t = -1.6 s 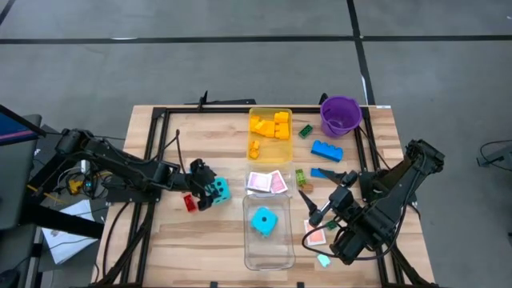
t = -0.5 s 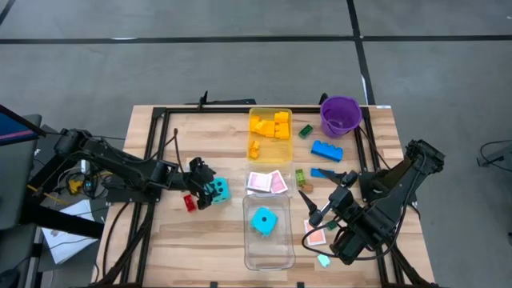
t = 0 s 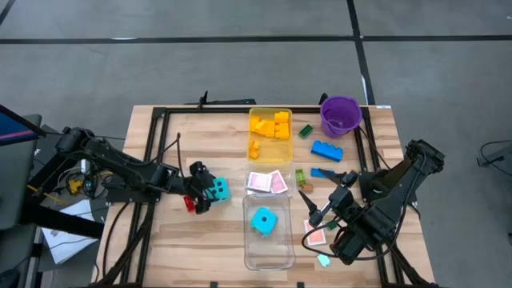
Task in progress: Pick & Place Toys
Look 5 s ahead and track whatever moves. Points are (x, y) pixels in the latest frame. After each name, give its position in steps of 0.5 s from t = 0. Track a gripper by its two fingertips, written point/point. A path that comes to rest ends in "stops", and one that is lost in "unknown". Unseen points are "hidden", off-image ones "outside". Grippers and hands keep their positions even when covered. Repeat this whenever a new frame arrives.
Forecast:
teal foam die: (217, 190) (217, 190) (217, 189) (218, 188) (219, 191) (219, 198) (215, 219) (234, 236) (258, 245) (261, 246) (263, 247)
robot's left gripper: (216, 178)/(219, 199) (216, 177)/(219, 197) (216, 177)/(219, 197) (216, 179)/(219, 197) (218, 179)/(220, 197) (220, 188)/(218, 207) (218, 208)/(208, 227) (237, 224)/(225, 245) (262, 232)/(251, 254) (269, 234)/(260, 256) (267, 236)/(258, 258)

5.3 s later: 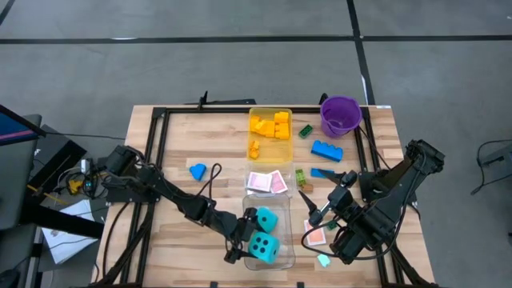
teal foam die: (264, 247) (264, 247) (272, 249) (277, 251) stops
robot's left gripper: (266, 237)/(257, 258) (267, 236)/(257, 259) (267, 236)/(257, 260) (267, 236)/(257, 260) (256, 223)/(246, 247) (224, 192)/(219, 217) (206, 162)/(214, 181) (190, 151)/(204, 164) (194, 158)/(207, 172) (191, 162)/(204, 176) (191, 164)/(204, 176)

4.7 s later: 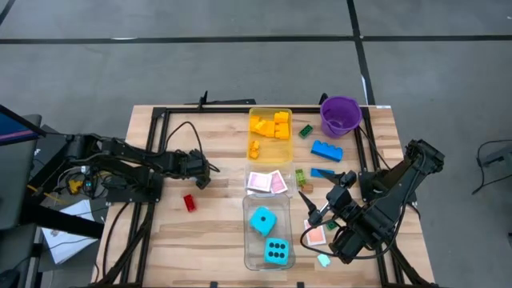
blue triangular block: hidden hidden hidden hidden (213, 171) (224, 175) (224, 186) stops
robot's left gripper: (191, 163)/(204, 176) (192, 165)/(203, 176) (194, 167)/(203, 175) (198, 166)/(206, 175) (212, 164)/(218, 174) (227, 155)/(230, 163) (226, 154)/(228, 159) (220, 158)/(224, 167) (213, 173)/(217, 191) (217, 174)/(221, 194) (220, 168)/(228, 185)

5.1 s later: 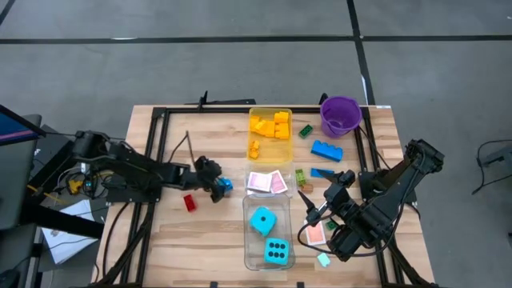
blue triangular block: (224, 186) (224, 186) (224, 186) (224, 186) (224, 186) (224, 186) (224, 186) (224, 186) (224, 186) (226, 184) (228, 170)

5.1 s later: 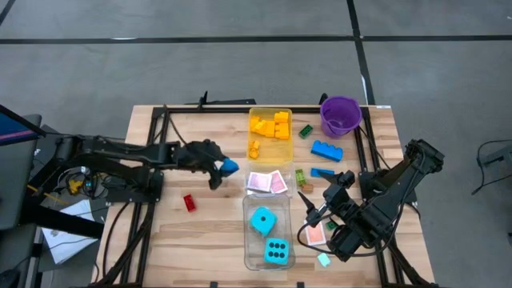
blue triangular block: (229, 167) (244, 154) (256, 145) (260, 145) (259, 147) (261, 146) (269, 147) (278, 145) stops
robot's left gripper: (229, 159)/(233, 171) (241, 144)/(244, 156) (260, 132)/(264, 144) (258, 140)/(261, 151) (260, 141)/(262, 152) (261, 139)/(264, 150) (260, 137)/(264, 150) (260, 136)/(264, 150) (246, 136)/(249, 151) (223, 166)/(219, 184) (212, 185)/(205, 204)

